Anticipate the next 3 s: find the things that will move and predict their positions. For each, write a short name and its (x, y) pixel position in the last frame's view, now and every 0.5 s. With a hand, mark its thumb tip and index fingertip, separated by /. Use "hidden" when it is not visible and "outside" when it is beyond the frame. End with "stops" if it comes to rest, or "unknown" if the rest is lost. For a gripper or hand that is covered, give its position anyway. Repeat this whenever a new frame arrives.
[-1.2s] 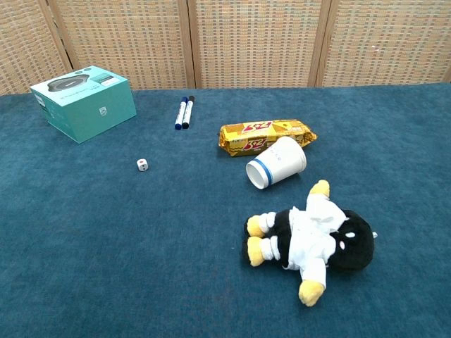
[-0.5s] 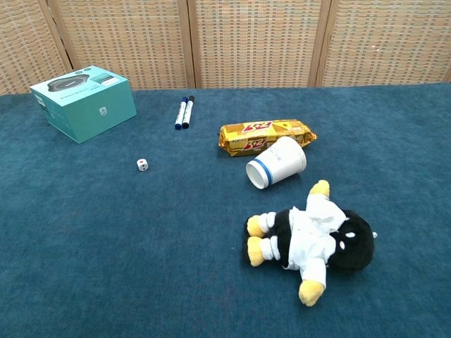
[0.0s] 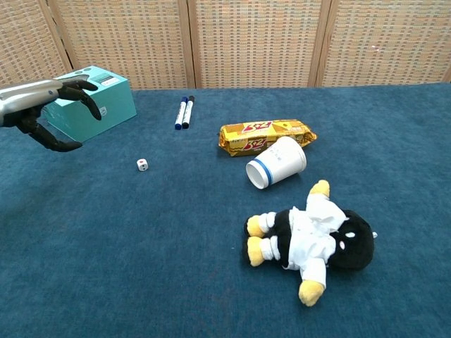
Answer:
small white die: (142, 165) (142, 165) (142, 165) (141, 165) (142, 155) (132, 102) (118, 125)
robot hand: (81, 145)/(99, 118) (117, 162)/(128, 146) (131, 168)/(140, 153) (138, 171)/(144, 157) (142, 161)/(145, 150) (132, 109)/(135, 96) (117, 66)/(123, 23)

